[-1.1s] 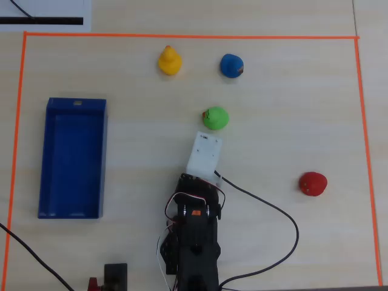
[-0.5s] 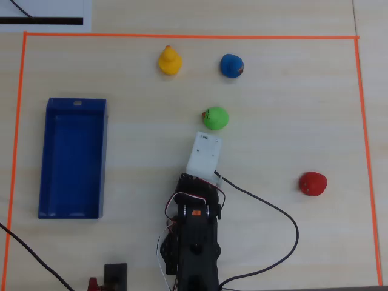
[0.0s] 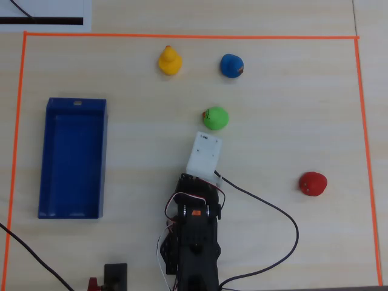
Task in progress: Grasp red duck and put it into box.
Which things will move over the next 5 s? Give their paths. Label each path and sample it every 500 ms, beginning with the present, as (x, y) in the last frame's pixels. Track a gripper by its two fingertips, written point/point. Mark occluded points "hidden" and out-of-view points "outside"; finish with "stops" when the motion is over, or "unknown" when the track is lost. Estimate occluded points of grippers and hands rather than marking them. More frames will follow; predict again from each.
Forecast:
gripper: (194, 179)/(193, 178) (194, 179)/(193, 178) (194, 179)/(193, 178) (194, 179)/(193, 178) (194, 179)/(188, 176) (207, 174)/(206, 173) (296, 151)/(274, 128) (334, 175)/(313, 149) (333, 189)/(311, 164) (328, 193)/(306, 170) (321, 194)/(299, 173)

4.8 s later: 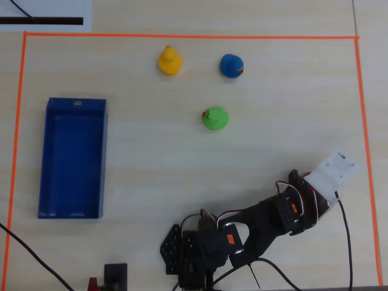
red duck: (313, 184) hidden hidden (315, 189) hidden hidden hidden hidden (63, 189) (72, 206) (72, 206)
gripper: (323, 194)/(301, 173) (323, 193)/(301, 172) (326, 191)/(313, 178) (319, 190)/(315, 185) (247, 136)/(243, 131) (160, 158)/(155, 153) (103, 156)/(97, 153) (77, 155)/(71, 152) (86, 160)/(64, 153) (141, 123)/(141, 122) (194, 152)/(194, 152)

